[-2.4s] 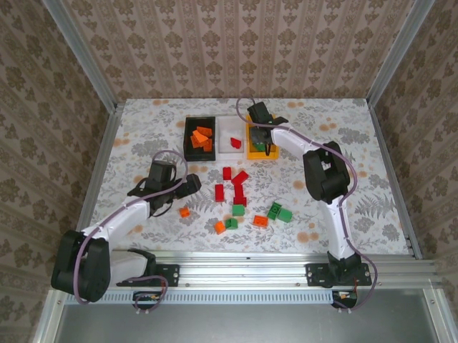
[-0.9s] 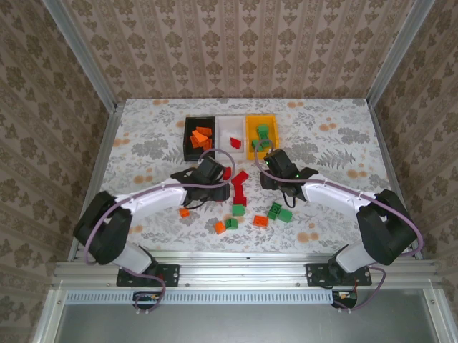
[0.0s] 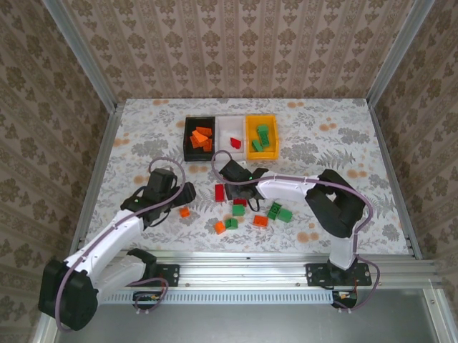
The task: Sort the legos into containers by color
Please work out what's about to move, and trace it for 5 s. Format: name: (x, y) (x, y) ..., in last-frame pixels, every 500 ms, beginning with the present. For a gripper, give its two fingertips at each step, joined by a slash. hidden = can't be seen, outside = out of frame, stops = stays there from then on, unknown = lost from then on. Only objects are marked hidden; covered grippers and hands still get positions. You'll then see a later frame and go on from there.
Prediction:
robot's left gripper: (170, 196)/(190, 190) (170, 197)/(189, 191) (168, 196)/(187, 190) (166, 197)/(187, 188) (167, 199)/(188, 189) (165, 196)/(186, 186) (159, 202)/(180, 190) (158, 203)/(178, 191) (168, 199)/(186, 187) (184, 188)/(198, 177) (189, 186)/(205, 174)
robot's right gripper: (233, 190)/(248, 187) (237, 191)/(246, 189) (236, 183)/(243, 182) (229, 134)/(236, 133) (225, 140)/(235, 137) (228, 147)/(241, 144) (214, 189)/(230, 184) (216, 192)/(222, 191) (216, 168)/(223, 166) (227, 131)/(233, 129) (224, 137)/(231, 135)

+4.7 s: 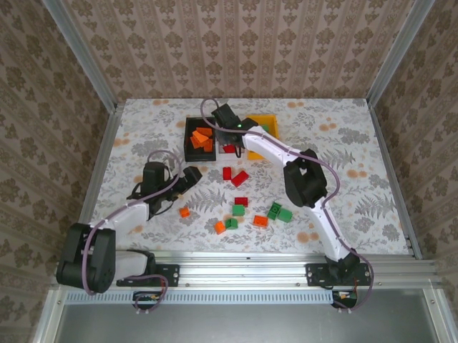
red lego brick: (227, 173) (227, 173) (227, 173) hidden hidden hidden hidden hidden hidden (224, 143) (224, 143)
robot's left gripper: (185, 186)/(200, 174) (191, 185)/(208, 173) (182, 181)/(201, 172) (171, 207)/(191, 197) (168, 209)/(188, 199) (168, 210)/(188, 200) (168, 210)/(188, 199) (168, 204)/(189, 194) (171, 206)/(191, 196) (169, 211)/(191, 203) (169, 217)/(191, 212)
robot's right gripper: (225, 135)/(231, 134) (223, 138)/(232, 135) (229, 148)/(243, 145) (221, 173)/(235, 169) (219, 171)/(230, 168) (221, 171)/(229, 169) (223, 166)/(229, 165) (231, 126)/(237, 125) (229, 129)/(239, 127) (236, 133)/(249, 130) (248, 163)/(269, 159)

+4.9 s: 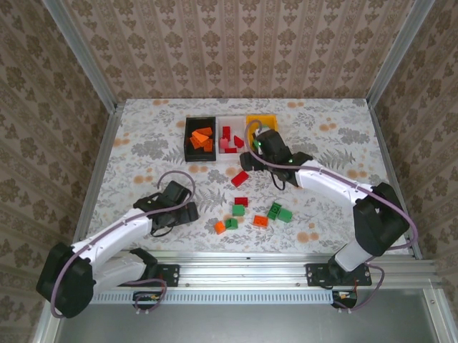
robot's left gripper: (168, 219)/(191, 213) (173, 212)/(192, 207) (179, 212)/(192, 208) (181, 212)/(188, 210) (192, 163)/(200, 161) (200, 136)/(206, 135) (196, 130)/(214, 129) (205, 185)/(224, 193) (210, 218)/(226, 230) (209, 220)/(221, 229) (204, 218)/(215, 224)
robot's right gripper: (245, 158)/(266, 153) (254, 169)/(273, 166) (254, 169)/(272, 166) (255, 169)/(272, 166) (257, 170)/(274, 168) (262, 168)/(279, 167) stops

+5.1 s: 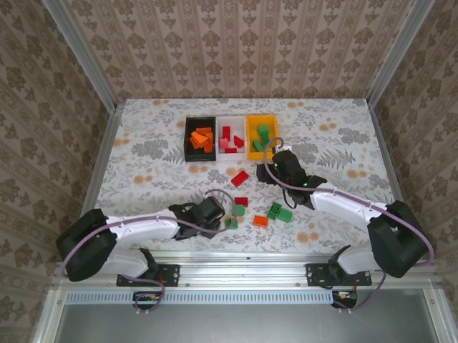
long green lego brick: (274, 210) (274, 210) (274, 210) (274, 210) (274, 210) (274, 210) hidden (274, 210) (268, 206) stops
robot's left gripper: (203, 220)/(214, 225) (205, 219)/(212, 223) (200, 162)/(207, 163) (200, 130)/(207, 130) (195, 132)/(212, 132) (201, 149)/(220, 151) (203, 197)/(222, 200) (201, 191)/(219, 194) stops
robot's right gripper: (262, 167)/(279, 167) (262, 166)/(279, 165) (262, 167)/(279, 166) (262, 167)/(279, 166) (261, 168)/(279, 167) (261, 187)/(281, 183) (277, 212)/(297, 212) (287, 224)/(306, 225) (279, 205)/(298, 204) (282, 200)/(299, 200) (281, 202)/(296, 202)

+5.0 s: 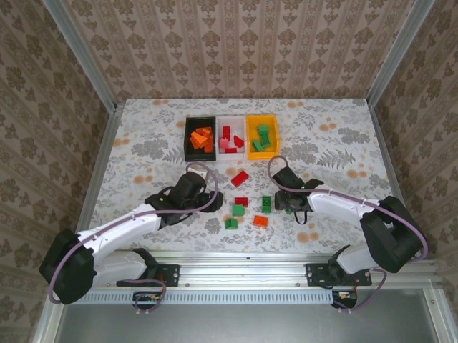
long red lego brick: (240, 178) (240, 178) (240, 178) (240, 178) (240, 178) hidden hidden hidden (231, 136) stops
green lego brick: (288, 208) (285, 200) (266, 159) (258, 139) stops
robot's left gripper: (199, 194)/(218, 197) (199, 194)/(218, 197) (197, 196)/(217, 198) (201, 193)/(222, 196) (227, 175)/(243, 183) (236, 177)/(246, 183) (236, 174)/(241, 177) (229, 121)/(235, 123) (223, 131)/(239, 135) (229, 161)/(251, 170) (227, 195)/(250, 201)
robot's right gripper: (281, 202)/(295, 202) (284, 203)/(291, 203) (255, 138)/(262, 138) (254, 134)/(267, 133) (274, 162)/(288, 162) (278, 163)/(291, 164) (277, 164)/(290, 165) (277, 169)/(289, 171) (277, 167)/(289, 169) (276, 166)/(291, 169) (278, 166)/(294, 169)

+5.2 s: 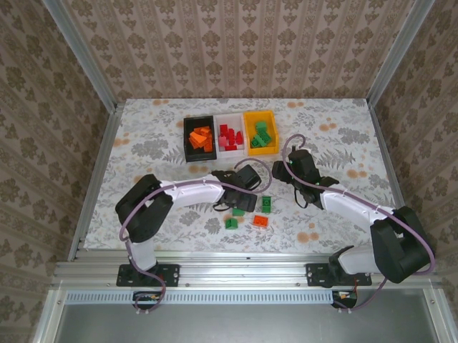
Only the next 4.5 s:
robot's left gripper: (228, 199)/(248, 204) (234, 199)/(246, 202) (233, 184)/(243, 187) (227, 130)/(239, 132) (226, 128)/(244, 131) (203, 146)/(228, 148) (183, 200)/(206, 197) (181, 198)/(204, 195) (183, 202)/(205, 197) (184, 203)/(207, 198)
robot's right gripper: (278, 166)/(294, 169) (278, 166)/(293, 169) (278, 166)/(293, 169) (278, 166)/(293, 169) (278, 166)/(293, 168) (258, 182)/(278, 182) (259, 202)/(276, 201) (263, 194)/(270, 194) (259, 137)/(265, 137) (255, 126)/(268, 125)

